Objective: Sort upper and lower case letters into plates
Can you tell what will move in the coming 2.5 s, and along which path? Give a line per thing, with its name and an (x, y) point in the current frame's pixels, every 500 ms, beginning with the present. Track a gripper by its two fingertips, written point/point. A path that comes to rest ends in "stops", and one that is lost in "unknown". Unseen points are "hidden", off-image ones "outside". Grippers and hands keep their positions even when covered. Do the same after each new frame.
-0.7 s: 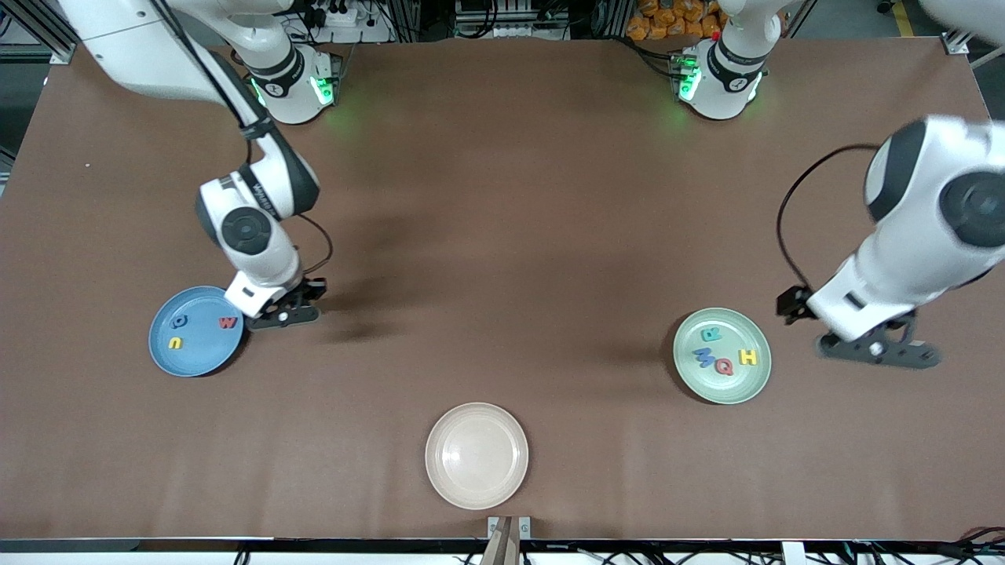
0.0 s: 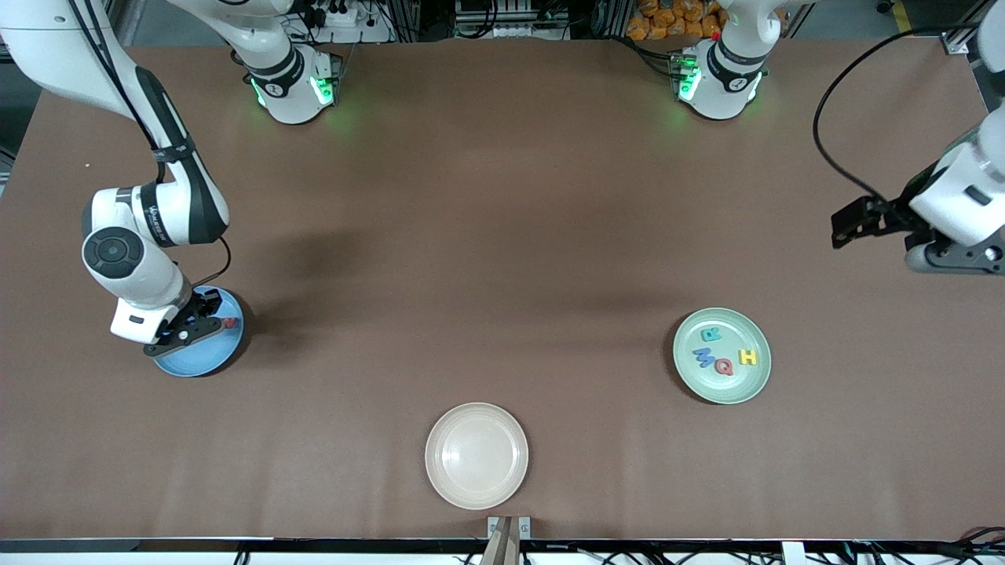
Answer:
robot's left gripper: (836, 243)/(903, 245) (863, 218)/(930, 220) (871, 218)/(939, 219) (876, 218)/(945, 218) (884, 218)/(953, 217) (869, 217)/(937, 219)
robot's right gripper: (191, 327)/(204, 321) (177, 327)/(221, 312) (164, 293)/(213, 281) (143, 269)/(200, 255) (109, 235)/(174, 228) (91, 209)/(158, 206)

